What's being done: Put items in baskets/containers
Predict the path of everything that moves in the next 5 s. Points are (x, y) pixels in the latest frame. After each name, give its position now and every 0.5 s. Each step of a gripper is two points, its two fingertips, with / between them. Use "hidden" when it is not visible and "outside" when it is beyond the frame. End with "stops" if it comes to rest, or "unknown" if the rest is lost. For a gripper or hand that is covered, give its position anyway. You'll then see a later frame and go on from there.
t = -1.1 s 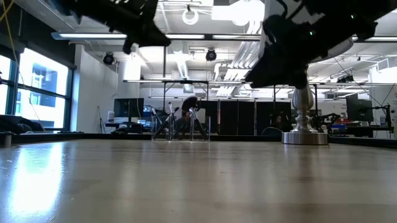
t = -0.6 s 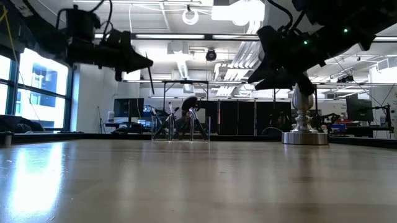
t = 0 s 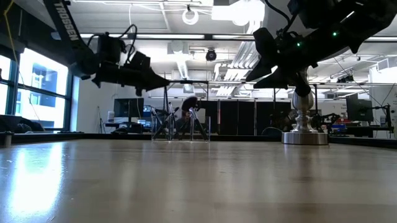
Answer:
thin black makeup brush: (166, 94) (167, 106) (164, 115) (164, 119) (164, 122) stops
robot's left gripper: (169, 82)/(169, 81) (171, 91)/(172, 91) (169, 102)/(170, 101) (169, 103)/(170, 102) (168, 104)/(170, 103) (169, 76)/(171, 73) (191, 61)/(191, 60) (196, 54)/(196, 54) (148, 48)/(148, 48) (116, 66)/(116, 66) (111, 59)/(111, 59)
robot's right gripper: (246, 80)/(253, 86) (247, 80)/(253, 86) (247, 82)/(254, 88) (247, 82)/(254, 88) (248, 82)/(254, 88) (248, 84)/(255, 88) (248, 95)/(252, 98) (261, 103)/(261, 103) (285, 92)/(285, 92) (292, 78)/(292, 78) (292, 78)/(292, 78)

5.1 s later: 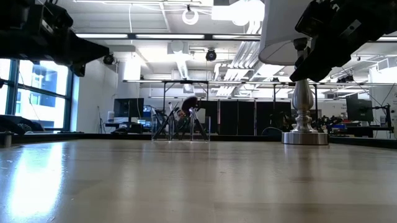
robot's left gripper: (109, 55)/(109, 55) (104, 45)/(104, 45) (99, 55)/(99, 55) stops
robot's right gripper: (292, 78)/(292, 78) (292, 78)/(292, 78) (291, 76)/(291, 76) (303, 65)/(303, 65) (299, 62)/(299, 62) (314, 57)/(314, 57) stops

